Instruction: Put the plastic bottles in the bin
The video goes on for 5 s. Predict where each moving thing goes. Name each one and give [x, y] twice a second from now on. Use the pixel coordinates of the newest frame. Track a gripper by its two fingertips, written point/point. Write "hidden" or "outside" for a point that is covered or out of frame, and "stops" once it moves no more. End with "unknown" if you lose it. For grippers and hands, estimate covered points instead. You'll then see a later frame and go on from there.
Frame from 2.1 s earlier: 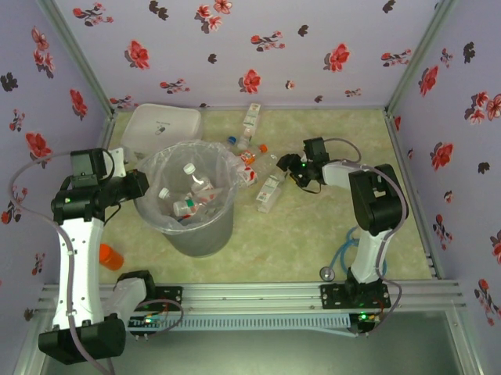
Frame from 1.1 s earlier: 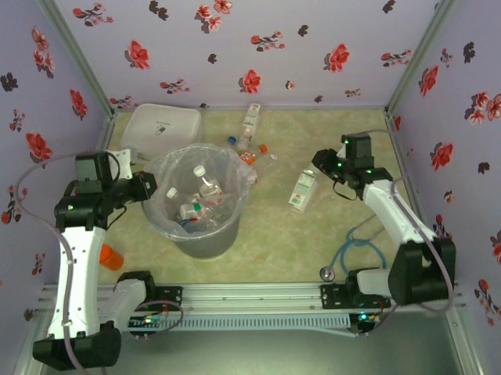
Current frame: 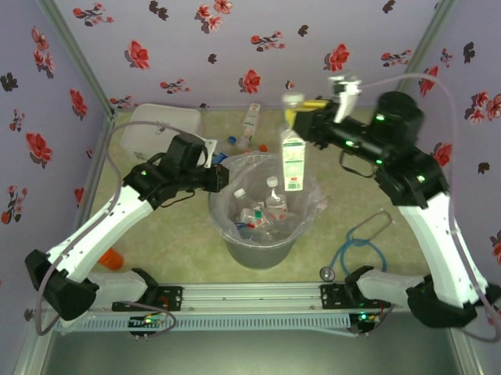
gray bin with plastic liner: [263, 211] [273, 209] [275, 209] [276, 209] [287, 206] [307, 200] [313, 200] stops
square bottle with white and green label: [294, 147] [285, 200] [286, 207] [279, 204] [279, 190] [302, 175] [307, 176] stops
bottle with blue label and cap: [218, 164] hidden hidden hidden hidden hidden hidden [218, 164] [217, 163] [216, 158] [215, 147]
robot's left gripper: [226, 176]/[228, 176] [238, 173]/[241, 173] [240, 173]/[243, 173] [240, 172]/[243, 173] [251, 168]/[253, 169] [280, 159]/[286, 160] [238, 138]/[263, 146] [192, 163]/[213, 165] [198, 178]/[215, 179] [200, 179]/[210, 180] [195, 171]/[206, 173]
robot's right gripper: [290, 111]/[298, 107] [264, 171]/[272, 165] [268, 179]/[275, 174] [273, 164]/[294, 153] [340, 153]/[358, 153] [362, 170]/[385, 177] [361, 155]/[390, 165] [355, 157]/[385, 168] [356, 167]/[387, 177] [349, 167]/[379, 176] [317, 138]/[337, 140]

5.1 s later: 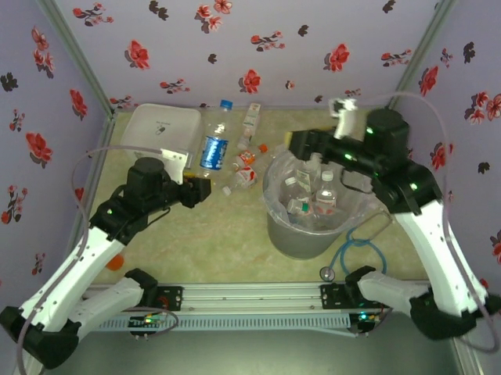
bottle with blue label and cap: [214, 145] [237, 158] [239, 157] [240, 154] [267, 137] [280, 150] [286, 174] [289, 189] stops
robot's left gripper: [201, 177]/[211, 180] [221, 188]/[230, 193] [222, 187]/[231, 193] [222, 183]/[231, 188] [215, 177]/[236, 190] [219, 177]/[241, 189] [242, 177]/[263, 187] [246, 174]/[266, 184] [236, 172]/[258, 183] [215, 175]/[240, 181] [211, 155]/[236, 157]
robot's right gripper: [288, 135]/[309, 132] [237, 126]/[264, 120] [245, 122]/[255, 120] [248, 115]/[255, 114] [278, 99]/[286, 98] [343, 104]/[353, 102] [290, 151]/[298, 150] [291, 167]/[298, 166] [302, 153]/[318, 150] [291, 167]/[296, 166] [320, 162]/[340, 160]

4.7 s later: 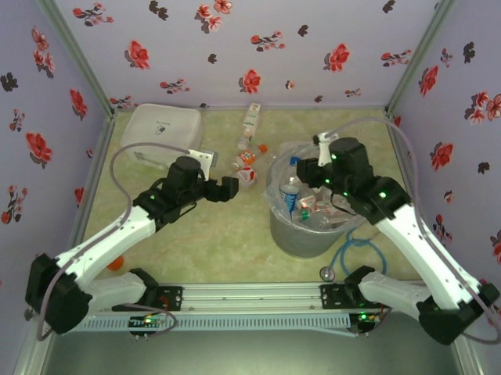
white-label bottle with green neck band: [250, 126] [250, 125] [250, 125] [245, 116] [236, 102] [239, 122] [241, 143] [243, 156] [266, 146] [313, 151] [319, 172]
robot's left gripper: [211, 175]/[235, 180] [219, 141]/[243, 142] [229, 146]/[249, 147] [234, 145]/[243, 146] [218, 133]/[228, 134] [191, 175]/[201, 180] [209, 190]/[218, 195] [216, 189]/[225, 195] [215, 180]/[234, 194] [203, 183]/[230, 193] [209, 189]/[235, 197]
robot's right gripper: [299, 164]/[308, 162] [318, 168]/[344, 168] [330, 180]/[357, 180] [333, 182]/[360, 182] [330, 177]/[356, 177] [274, 140]/[300, 138] [248, 128]/[271, 124] [243, 131]/[267, 130] [265, 127]/[276, 127] [370, 130]/[385, 127] [322, 145]/[337, 142]

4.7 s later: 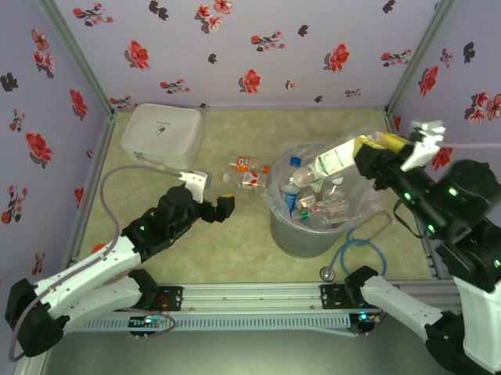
white-label bottle with green neck band: [336, 160] [308, 180] [298, 185] [292, 187] [288, 190] stops
clear bottle with red and white label: [255, 182] [255, 182] [255, 182] [255, 182] [255, 182] [255, 182] [254, 181] [252, 179] [250, 177] [238, 157] [262, 156]
robot's left gripper: [205, 186]/[232, 195] [210, 190]/[236, 199] [213, 190]/[239, 198] [212, 187]/[238, 192] [211, 190]/[236, 195] [210, 190]/[234, 189] [221, 193]/[237, 178] [234, 184]/[244, 171] [229, 180]/[234, 173] [196, 146]/[204, 142] [242, 130]/[252, 136]
robot's right gripper: [360, 138]/[376, 135] [312, 157]/[327, 154] [299, 172]/[317, 170] [316, 157]/[335, 154] [296, 157]/[310, 153] [285, 166]/[296, 164] [297, 161]/[322, 157] [318, 164]/[344, 162] [319, 167]/[345, 165] [318, 155]/[343, 151] [355, 158]/[381, 159]

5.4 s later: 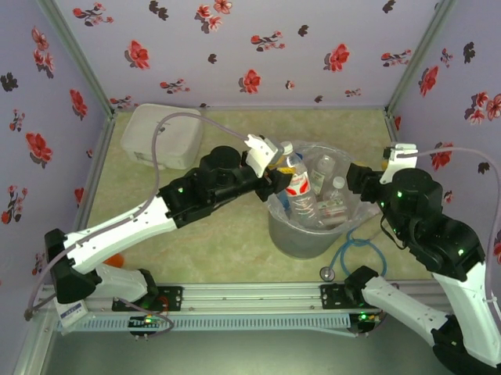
square bottle with white and green label: [318, 180] [318, 180] [317, 180] [316, 181] [312, 182] [309, 182] stops
white-label bottle with green neck band: [289, 192] [290, 196] [292, 200] [293, 204] [296, 207] stops
clear bottle with red and white label: [300, 188] [305, 191] [310, 193] [313, 194] [309, 193] [309, 195] [316, 202] [319, 205] stops
robot's left gripper: [284, 159]/[293, 169] [303, 166]/[310, 178] [288, 168]/[296, 180] [310, 167]/[317, 177] [309, 166]/[316, 175] [297, 165]/[303, 174] [291, 166]/[308, 193] [234, 153]/[257, 166] [227, 159]/[252, 163] [228, 170]/[246, 155] [235, 167]/[246, 153]
robot's right gripper: [356, 162]/[382, 163] [332, 160]/[357, 158] [334, 155]/[358, 154] [339, 153]/[363, 152] [337, 155]/[361, 154] [352, 152]/[377, 153] [332, 153]/[360, 152] [325, 169]/[344, 167] [324, 179]/[341, 179] [339, 175]/[361, 176] [348, 178]/[370, 180]

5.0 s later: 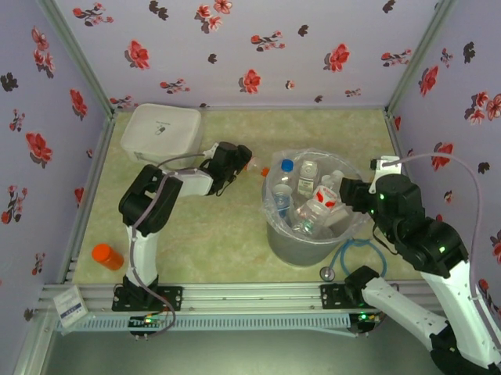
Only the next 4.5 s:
gray bin with plastic liner: [313, 207] [313, 207] [313, 207] [313, 207] [313, 207] [313, 207] [313, 207] [313, 207] [308, 205] [287, 198]
square bottle with white and green label: [307, 184] [307, 184] [307, 184] [307, 184] [307, 184] [306, 183] [306, 182] [306, 182] [301, 180] [279, 173]
bottle with blue label and cap: [283, 192] [283, 192] [283, 192] [283, 192] [283, 192] [283, 192] [283, 192] [283, 192] [278, 191] [258, 185]
white-label bottle with green neck band: [297, 211] [297, 211] [297, 211] [297, 211] [297, 211] [297, 211] [297, 211] [297, 211] [293, 209] [273, 202]
clear bottle with red and white label: [319, 205] [319, 205] [319, 205] [319, 205] [319, 205] [318, 204] [318, 204] [318, 204] [313, 202] [292, 193]
small bottle with orange label and cap: [248, 163] [245, 158] [237, 134] [264, 129] [335, 191] [340, 206] [341, 213] [341, 213] [336, 210] [315, 199]
robot's left gripper: [235, 167]/[246, 153] [236, 160]/[242, 152] [224, 133]/[230, 127] [249, 119]/[257, 120] [330, 173]/[338, 179] [317, 169]/[336, 185] [250, 151]/[270, 158] [229, 152]/[251, 157] [168, 155]/[198, 156] [146, 170]/[178, 169]
robot's right gripper: [348, 179]/[370, 180] [354, 182]/[376, 183] [360, 178]/[382, 179] [364, 172]/[386, 173] [369, 171]/[392, 173] [354, 171]/[378, 172] [339, 191]/[358, 190] [366, 187]/[390, 190] [353, 214]/[367, 215] [313, 190]/[325, 191]

